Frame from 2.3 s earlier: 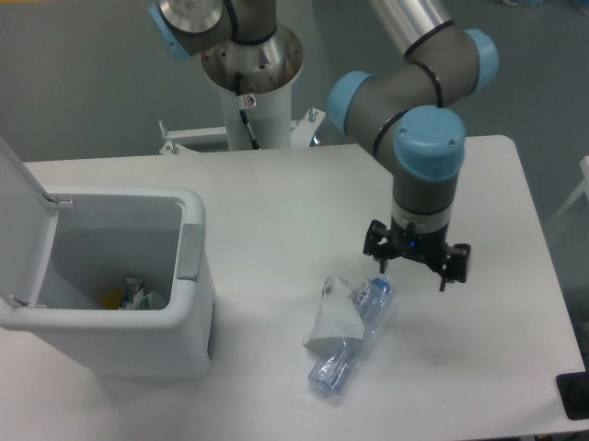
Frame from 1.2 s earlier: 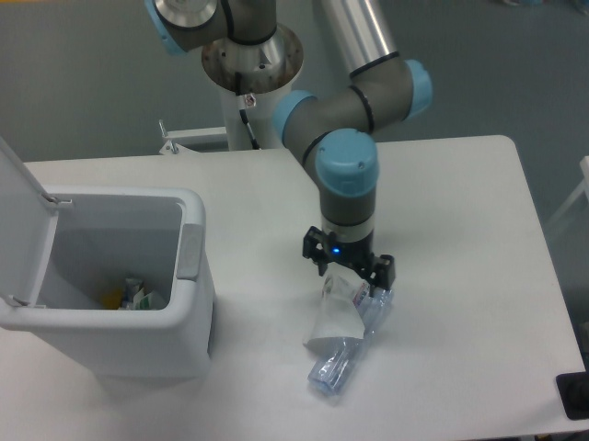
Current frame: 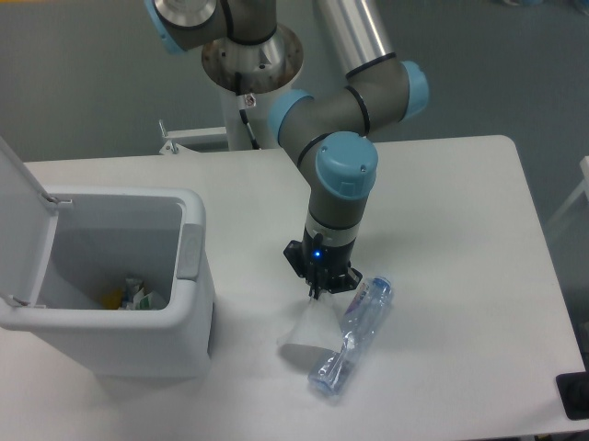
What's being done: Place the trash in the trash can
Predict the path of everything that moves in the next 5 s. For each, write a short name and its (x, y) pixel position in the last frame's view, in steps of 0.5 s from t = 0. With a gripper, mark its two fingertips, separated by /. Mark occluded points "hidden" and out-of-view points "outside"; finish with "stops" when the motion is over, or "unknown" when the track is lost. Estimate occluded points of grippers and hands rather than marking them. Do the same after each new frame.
white paper wrapper: (314, 325) (319, 332) (301, 326) (206, 282) (130, 269) (136, 284) (146, 285) stops
black two-finger gripper: (313, 296)/(318, 298) (318, 298)/(324, 299) (298, 282)/(307, 282) (211, 233)/(223, 234) (118, 198)/(147, 214) (115, 196)/(177, 229) (175, 230)/(249, 265) (248, 290)/(316, 318) (313, 346)/(374, 367) (307, 362)/(360, 386) (307, 372)/(351, 390)

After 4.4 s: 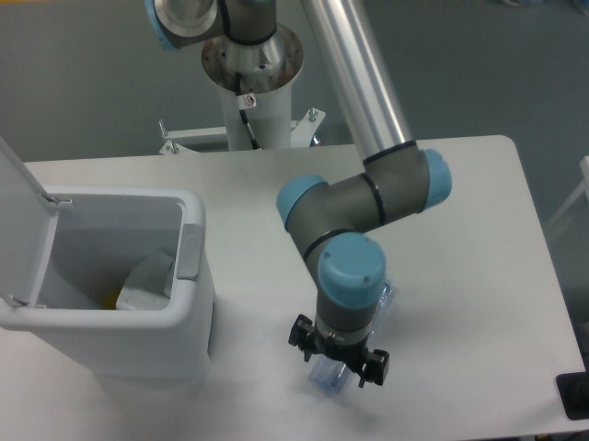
clear plastic bottle: (352, 336) (352, 336) (352, 336) (350, 335) (357, 335) (350, 315) (317, 284) (198, 239) (64, 235) (65, 254) (98, 266)
black two-finger gripper: (306, 361)/(361, 386) (307, 371)/(352, 389) (309, 376)/(345, 389) (311, 373)/(340, 385) (324, 363)/(352, 374) (321, 331)/(358, 342) (290, 283)/(337, 297) (165, 212)/(212, 241) (12, 201)/(53, 237) (14, 216)/(59, 260) (92, 216)/(173, 271)

